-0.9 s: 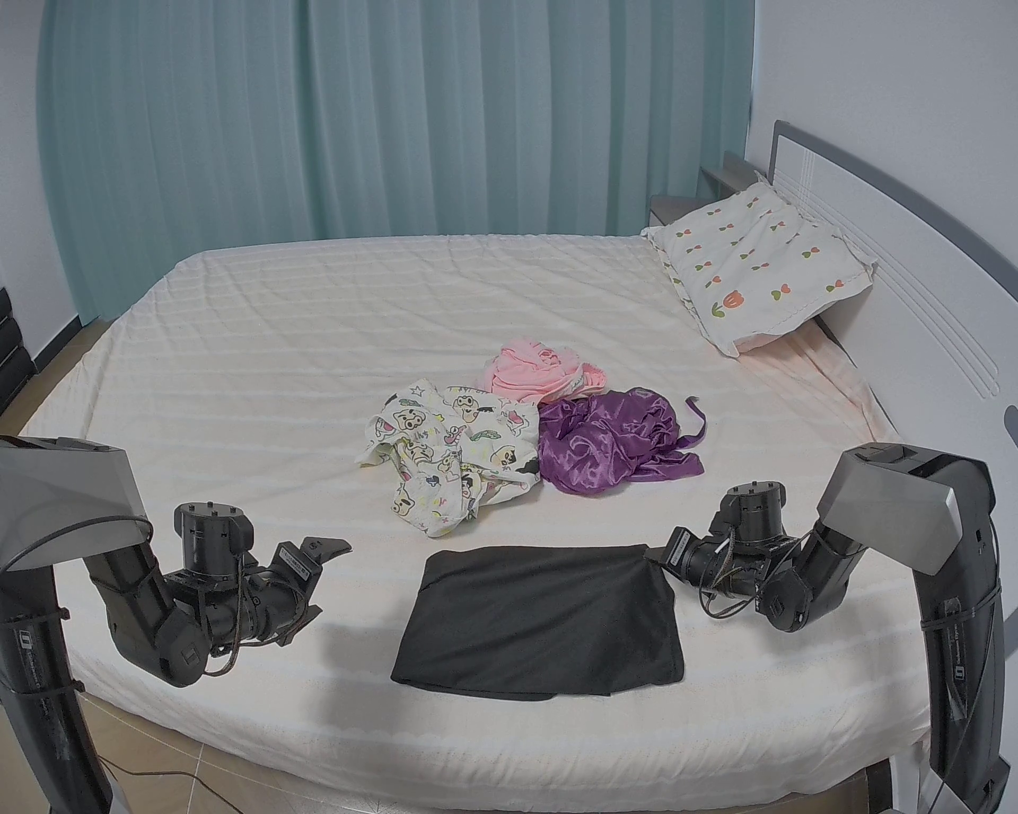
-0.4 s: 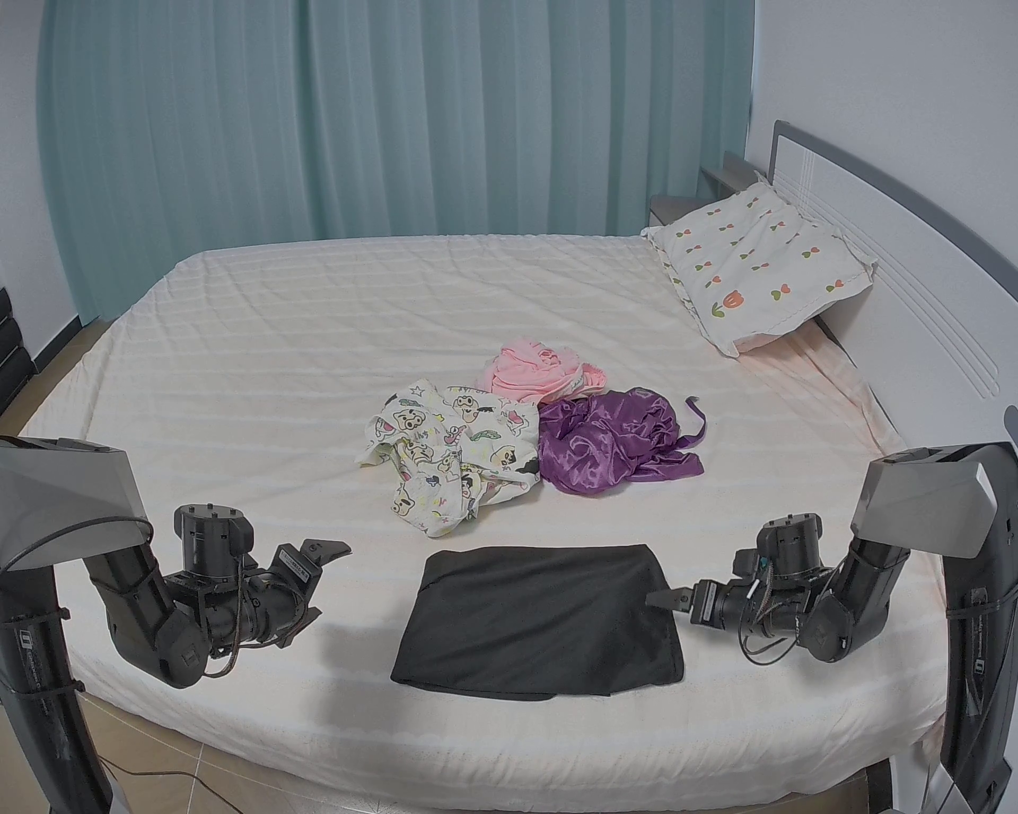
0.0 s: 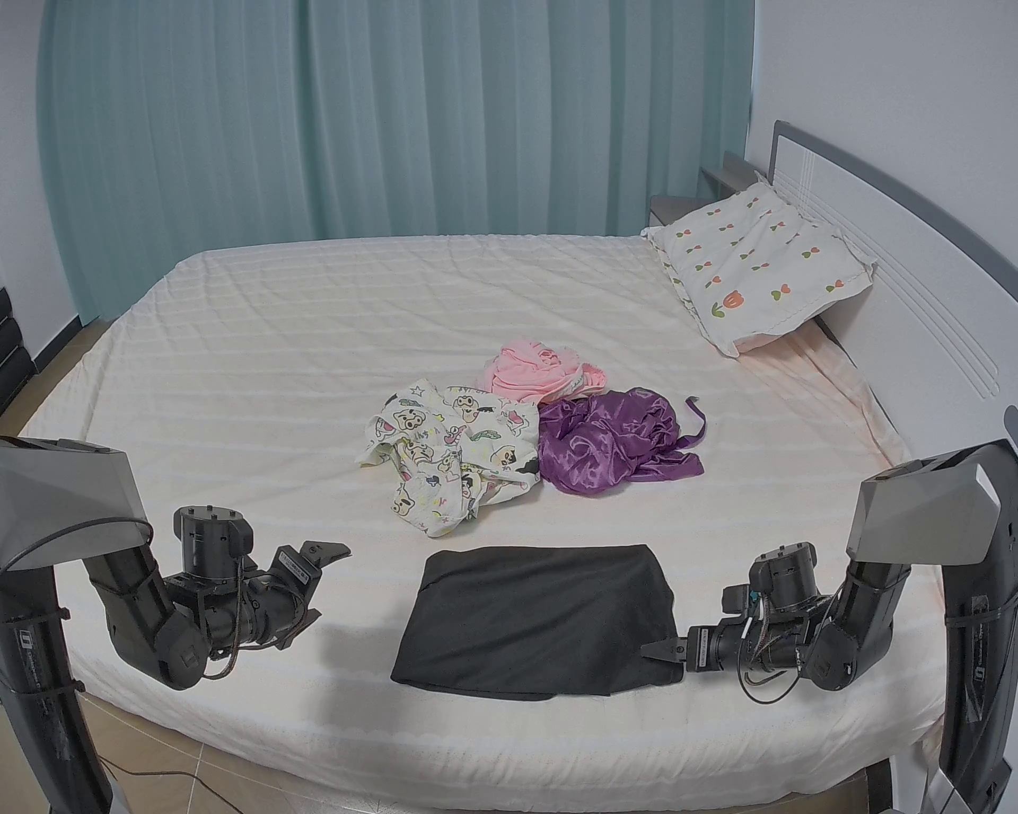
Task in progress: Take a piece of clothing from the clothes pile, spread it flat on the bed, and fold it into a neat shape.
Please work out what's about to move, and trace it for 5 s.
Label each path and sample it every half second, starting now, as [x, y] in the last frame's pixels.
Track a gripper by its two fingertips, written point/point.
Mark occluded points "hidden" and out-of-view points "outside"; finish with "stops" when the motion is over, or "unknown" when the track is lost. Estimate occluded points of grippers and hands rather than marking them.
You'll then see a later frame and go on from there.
robot's left gripper: [318, 612]/[347, 551] [318, 612]/[347, 552] [318, 613]/[347, 553] [297, 592]/[326, 531] [210, 545]/[243, 487] [133, 566]/[172, 523] [91, 627]/[133, 610] [45, 672]/[101, 686] [28, 669]/[94, 695] [47, 678]/[119, 716] [49, 678]/[122, 718]
robot's right gripper: [644, 646]/[689, 646] [683, 660]/[686, 659] [668, 663]/[712, 658] [712, 561]/[766, 570] [788, 477]/[840, 494] [863, 542]/[911, 532] [907, 639]/[959, 613] [943, 682]/[998, 651] [963, 677]/outside [951, 691]/[1007, 652] [955, 687]/[1010, 648]

